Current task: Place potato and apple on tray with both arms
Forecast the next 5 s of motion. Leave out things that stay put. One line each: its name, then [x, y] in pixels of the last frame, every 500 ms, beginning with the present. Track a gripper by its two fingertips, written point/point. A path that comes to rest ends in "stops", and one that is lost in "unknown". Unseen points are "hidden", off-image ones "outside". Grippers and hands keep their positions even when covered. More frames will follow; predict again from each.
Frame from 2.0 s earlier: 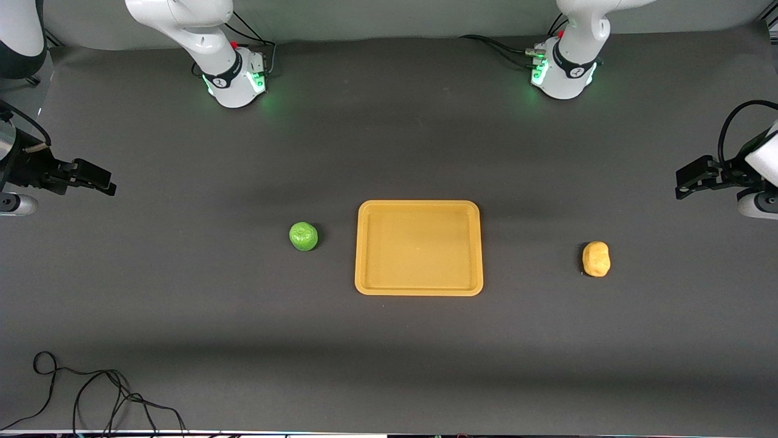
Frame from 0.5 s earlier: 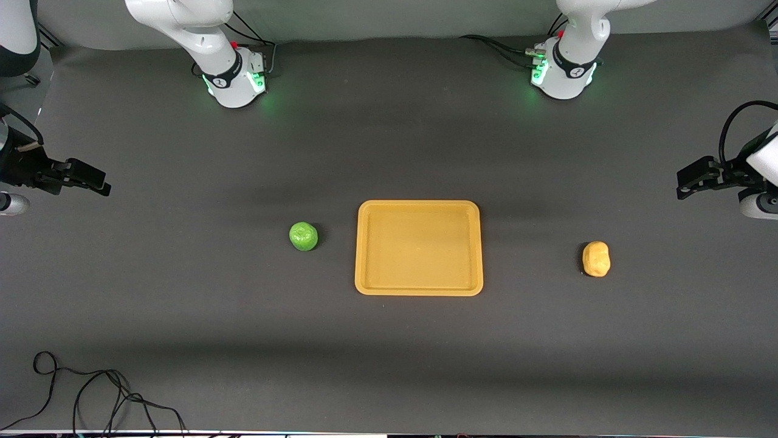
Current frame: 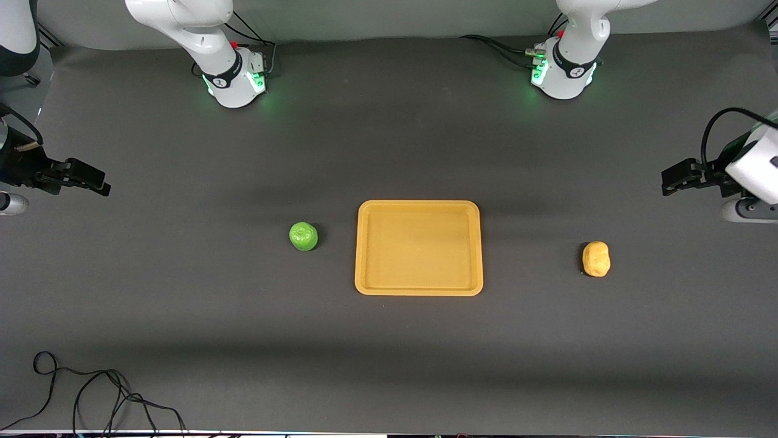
yellow potato: [596, 259] [596, 259] [596, 259] [595, 260] [581, 259] [556, 258] [530, 256] [503, 251] [476, 246] [467, 246] [469, 249]
robot's left gripper: [667, 191]/[721, 192] [658, 212]/[705, 212] [610, 247]/[646, 248] [597, 250]/[621, 253] [588, 255]/[612, 258] [587, 261]/[606, 263] [534, 261]/[555, 262] [455, 238]/[475, 240] [451, 242]/[470, 243] [454, 243]/[474, 245] [458, 247]/[477, 248]
robot's right gripper: [61, 190]/[107, 192] [61, 190]/[107, 192] [62, 191]/[107, 192] [62, 192]/[107, 194] [61, 193]/[107, 194] [66, 195]/[111, 196] [67, 195]/[112, 196] [136, 189]/[182, 186] [218, 163]/[264, 157] [247, 196]/[286, 192] [270, 220]/[303, 217]

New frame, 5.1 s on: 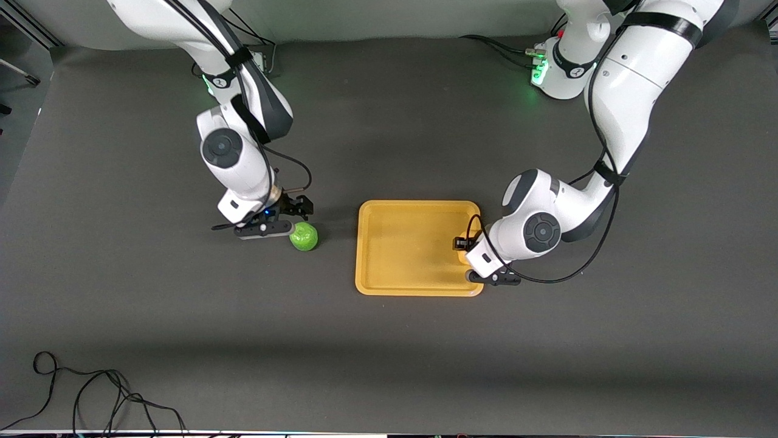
green apple: [304, 236] [304, 236] [304, 236] [302, 237] [290, 227] [306, 214] [378, 213] [422, 221] [417, 244] stops
robot's left gripper: [458, 247]/[477, 249] [455, 249]/[481, 251] [526, 254]/[564, 253] [653, 222]/[702, 228] [680, 198]/[734, 202] [666, 200]/[716, 205] [673, 199]/[721, 203] [690, 200]/[741, 203] [690, 200]/[743, 205] [696, 201]/[751, 204] [686, 193]/[739, 197]
robot's right gripper: [271, 222]/[305, 218] [280, 233]/[312, 230] [286, 238]/[317, 235] [290, 240]/[314, 237] [266, 225]/[295, 223] [295, 199]/[328, 198] [399, 179]/[429, 181] [404, 230]/[430, 232] [403, 245]/[427, 248] [401, 247]/[427, 250] [395, 238]/[431, 242]

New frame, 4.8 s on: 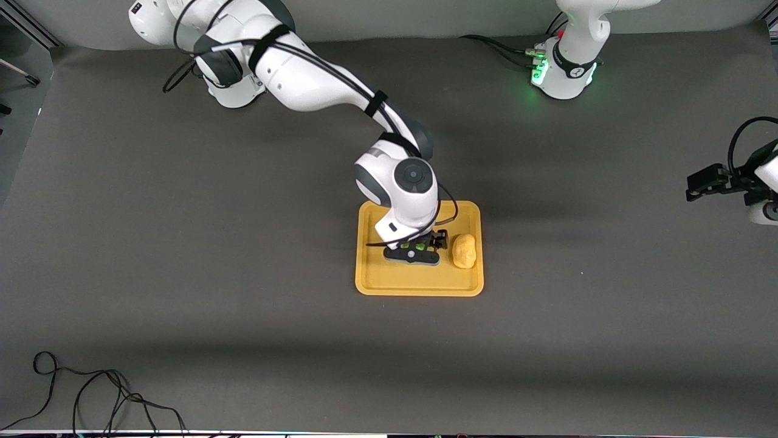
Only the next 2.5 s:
robot's right gripper: [400, 246]/[433, 250] [338, 211]/[381, 216] [206, 184]/[254, 185] [76, 188]/[123, 187] [56, 193]/[104, 192] [62, 193]/[108, 192]

